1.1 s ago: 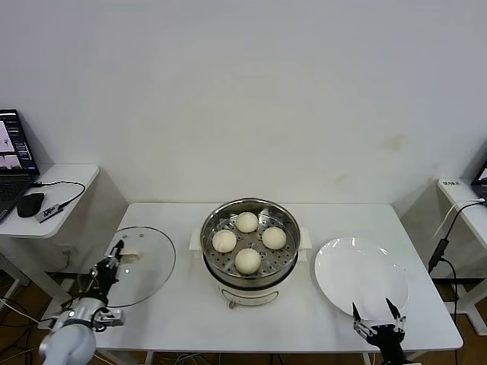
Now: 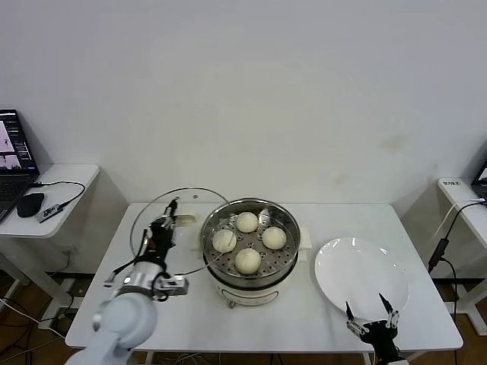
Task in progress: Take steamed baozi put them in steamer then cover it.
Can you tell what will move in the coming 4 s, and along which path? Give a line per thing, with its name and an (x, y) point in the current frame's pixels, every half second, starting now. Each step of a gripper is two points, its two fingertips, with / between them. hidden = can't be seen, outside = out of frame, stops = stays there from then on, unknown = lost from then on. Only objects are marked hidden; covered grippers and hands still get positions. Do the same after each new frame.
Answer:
glass lid with cream handle: (183, 230) (218, 230) (246, 233) (250, 238) stops
robot's left gripper: (174, 199)/(175, 202) (218, 196)/(219, 199) (241, 200)/(242, 202) (247, 206)/(247, 209) (249, 207)/(249, 211) (242, 204)/(245, 222) (214, 218)/(232, 241) (155, 256)/(191, 265) (131, 293)/(166, 292)
robot's right gripper: (380, 294)/(348, 300) (376, 296)/(345, 303) (375, 297)/(344, 304) (371, 297)/(341, 304) (369, 298)/(339, 305) (368, 299)/(338, 306) (368, 299)/(337, 306) (361, 298)/(331, 308) (353, 300)/(322, 309)

